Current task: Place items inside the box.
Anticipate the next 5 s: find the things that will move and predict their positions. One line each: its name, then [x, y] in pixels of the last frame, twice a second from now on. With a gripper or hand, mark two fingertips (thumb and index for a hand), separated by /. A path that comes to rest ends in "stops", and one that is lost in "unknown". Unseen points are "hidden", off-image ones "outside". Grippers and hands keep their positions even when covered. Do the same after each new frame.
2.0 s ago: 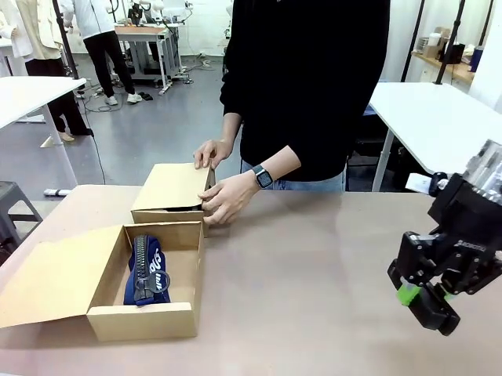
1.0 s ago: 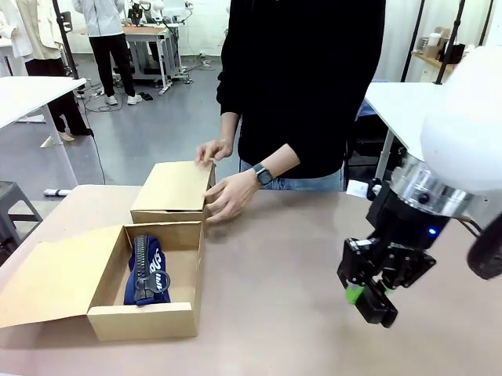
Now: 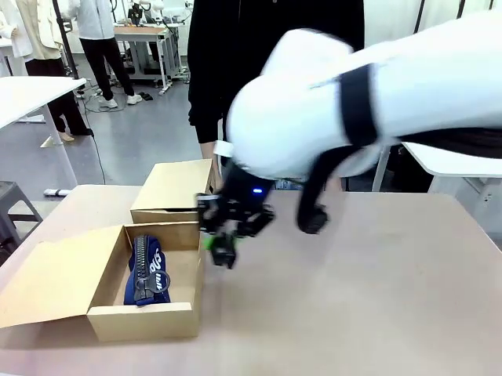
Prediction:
black stapler: [223, 251] [203, 256] [183, 262] [177, 272] [180, 284] stops
hand on the left: [220, 185]/[214, 191] outside outside outside outside outside [244, 194]/[239, 202] stops
hand on the right: [324, 196]/[329, 204] [325, 197]/[330, 205] [326, 198]/[330, 206] [334, 198]/[337, 206] [343, 197]/[346, 205] stops
robot's right gripper: [228, 251]/[207, 248] [184, 257]/[164, 257] [182, 265]/[162, 266] [193, 263]/[149, 262] [189, 254]/[147, 251] [226, 235]/[184, 229] [348, 237]/[320, 211] [412, 253]/[405, 219] [410, 272]/[405, 240] [413, 263]/[409, 231] [413, 264]/[409, 232]

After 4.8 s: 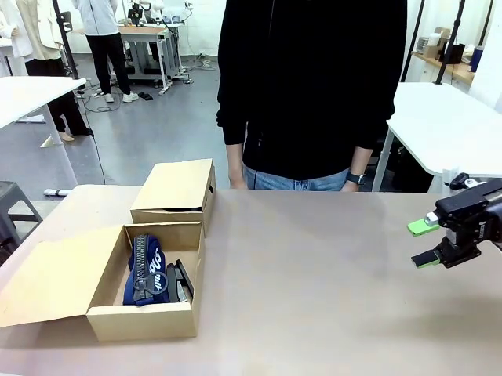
black stapler: [180, 284] [180, 284] [180, 284] [180, 284] [180, 284] [180, 284] [180, 284] [180, 284] [195, 282] stops
cardboard box with hinged lid: [110, 280] [110, 280] [110, 280] [110, 280] [110, 280] [110, 280] [110, 280] [110, 280] [119, 278] [120, 270] [147, 265]
blue zippered pencil case: [147, 273] [147, 273] [147, 273] [147, 273] [147, 273] [147, 273] [147, 273] [147, 273] [162, 271] stops
hand on the left: [246, 196]/[240, 204] [247, 196]/[241, 204] [247, 196]/[241, 204] [249, 195]/[242, 203] [252, 194]/[246, 202] [256, 193]/[250, 201] [259, 193]/[253, 201] [256, 193]/[250, 201] [248, 193]/[242, 201] stops
hand on the right: [339, 197]/[342, 204] [339, 197]/[342, 204] [339, 197]/[342, 204] [340, 197]/[343, 204] [342, 197]/[345, 204] [347, 197]/[350, 205] [352, 198]/[355, 206] [349, 199]/[352, 207] [341, 197]/[344, 205] stops
robot's left gripper: outside outside [51, 183]/[69, 174] [27, 236]/[38, 196] [34, 237]/[47, 198] [16, 260]/[30, 225] outside/[15, 257] [10, 311]/[28, 278] [40, 295]/[58, 263] [47, 266]/[64, 234] [82, 242]/[102, 202]

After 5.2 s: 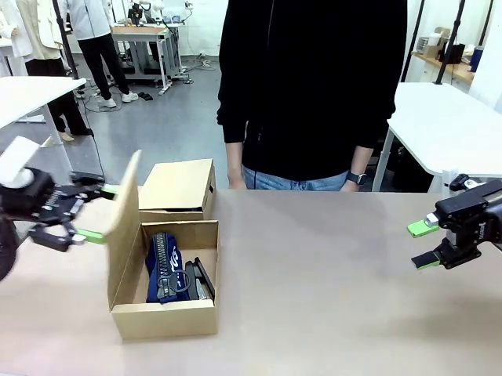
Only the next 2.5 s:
cardboard box with hinged lid: [160, 264] [163, 268] [166, 272] [168, 275] stops
robot's left gripper: [113, 243]/[134, 203] [171, 267]/[186, 232] [168, 270]/[181, 236] [120, 252]/[136, 223] [41, 216]/[78, 223] [41, 209]/[77, 222]

